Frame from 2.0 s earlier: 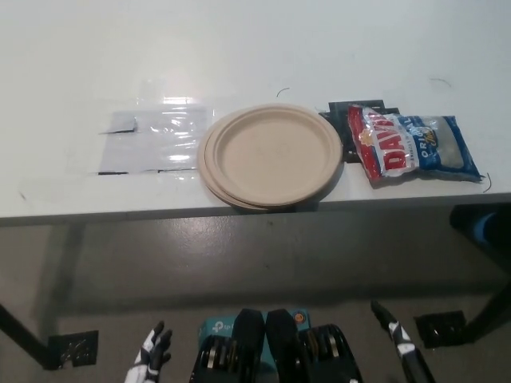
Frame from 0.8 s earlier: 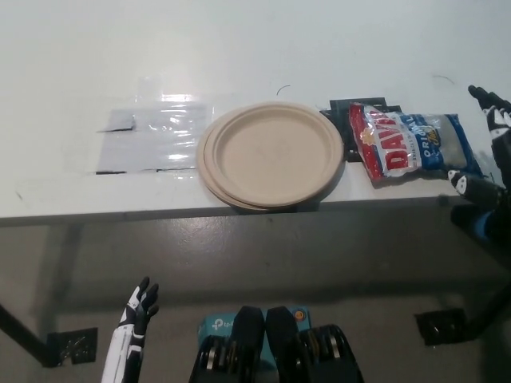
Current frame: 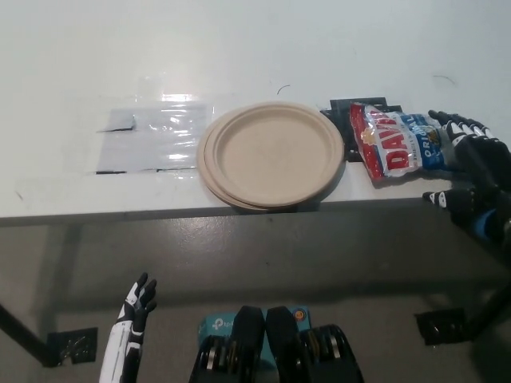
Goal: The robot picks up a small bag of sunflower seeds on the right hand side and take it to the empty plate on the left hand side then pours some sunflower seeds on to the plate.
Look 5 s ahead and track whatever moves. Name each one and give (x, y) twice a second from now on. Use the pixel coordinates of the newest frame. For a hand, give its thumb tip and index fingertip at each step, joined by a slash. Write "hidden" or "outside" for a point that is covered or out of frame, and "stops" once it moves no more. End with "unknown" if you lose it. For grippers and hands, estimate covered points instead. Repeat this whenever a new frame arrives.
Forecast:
red and blue sunflower seed bag: (414, 144) (414, 144) (414, 144) (414, 144) (413, 143) (407, 136) (401, 137) (398, 134) (397, 132) (396, 128) (391, 122)
left robot hand: (140, 308)/(145, 274) (140, 308)/(145, 273) (140, 308)/(145, 273) (140, 308)/(145, 273) (139, 308)/(144, 273) (137, 309)/(143, 274) (131, 306)/(137, 271) (129, 305)/(136, 270) stops
right robot hand: (423, 195)/(430, 113) (426, 189)/(433, 105) (424, 185)/(430, 102) (418, 190)/(422, 111) (407, 178)/(426, 111) (402, 162)/(421, 107) (406, 156)/(409, 102) (402, 153)/(409, 113) (402, 148)/(410, 100) (403, 140)/(404, 101) (403, 128)/(395, 91)

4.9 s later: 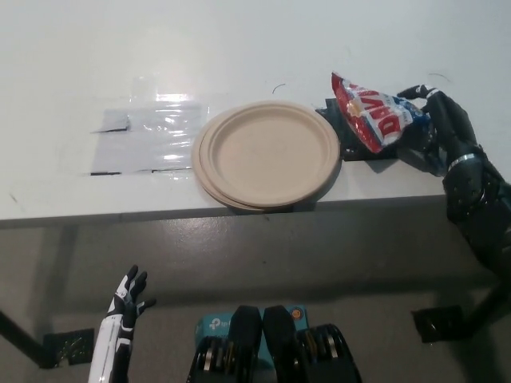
red and blue sunflower seed bag: (393, 124) (382, 114) (387, 113) (387, 113) (386, 116) (373, 101) (370, 85) (338, 102) (315, 112) (320, 96) (301, 99)
left robot hand: (129, 302)/(136, 266) (129, 300)/(135, 263) (129, 296)/(135, 259) (129, 295)/(136, 257) (131, 294)/(142, 259) (131, 291)/(150, 259) (130, 286)/(152, 256) stops
right robot hand: (404, 130)/(398, 95) (398, 119)/(385, 77) (400, 120)/(385, 81) (400, 122)/(384, 81) (399, 128)/(374, 87) (388, 114)/(358, 79) (386, 97)/(356, 61) (352, 112)/(320, 81) (327, 122)/(296, 94) (331, 106)/(295, 80) (311, 110)/(274, 86)

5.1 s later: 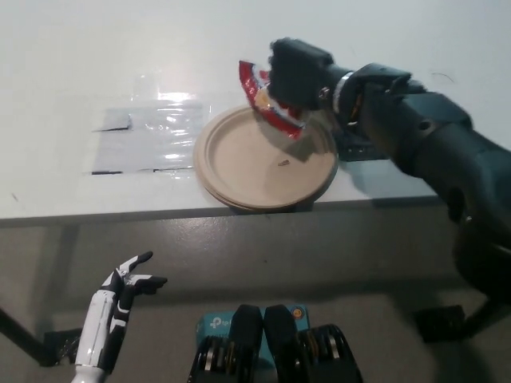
red and blue sunflower seed bag: (295, 101) (290, 111) (304, 128) (308, 140) (303, 118) (316, 79) (349, 90) (373, 98) (360, 127) (365, 131) (367, 133)
left robot hand: (129, 286)/(152, 253) (133, 282)/(157, 251) (133, 285)/(157, 256) (131, 286)/(156, 255) (132, 284)/(157, 255) (132, 286)/(157, 256) (129, 294)/(157, 268) (129, 300)/(157, 276) stops
right robot hand: (306, 112)/(269, 88) (300, 122)/(263, 99) (316, 138)/(279, 114) (321, 157)/(283, 132) (313, 131)/(278, 106) (324, 92)/(292, 65) (358, 103)/(329, 74) (381, 110)/(354, 80) (367, 137)/(339, 106) (370, 141)/(348, 90) (366, 145)/(352, 90)

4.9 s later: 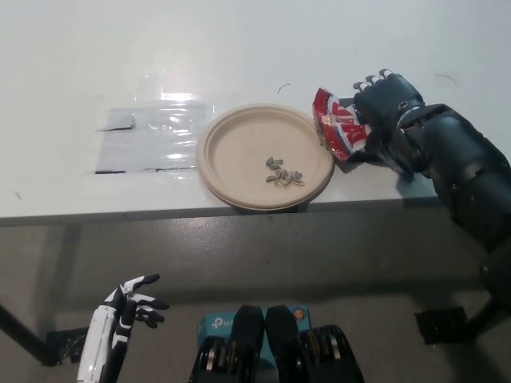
red and blue sunflower seed bag: (367, 132) (366, 141) (369, 154) (395, 147) (418, 132) (410, 117) stops
left robot hand: (130, 300)/(159, 276) (132, 300)/(160, 279) (132, 298)/(160, 277) (109, 288)/(139, 264) (109, 288)/(141, 267) (106, 293)/(140, 273) (105, 291)/(139, 271) (102, 283)/(136, 258) (110, 269)/(118, 230) (124, 273)/(132, 232) (139, 284)/(152, 243)
right robot hand: (368, 144)/(355, 86) (360, 154)/(342, 106) (360, 170)/(349, 125) (391, 161)/(374, 117) (408, 152)/(394, 103) (397, 120)/(389, 66) (357, 98)/(366, 64) (340, 0)/(367, 0) (347, 164)/(381, 116) (346, 306)/(370, 220) (341, 336)/(367, 246)

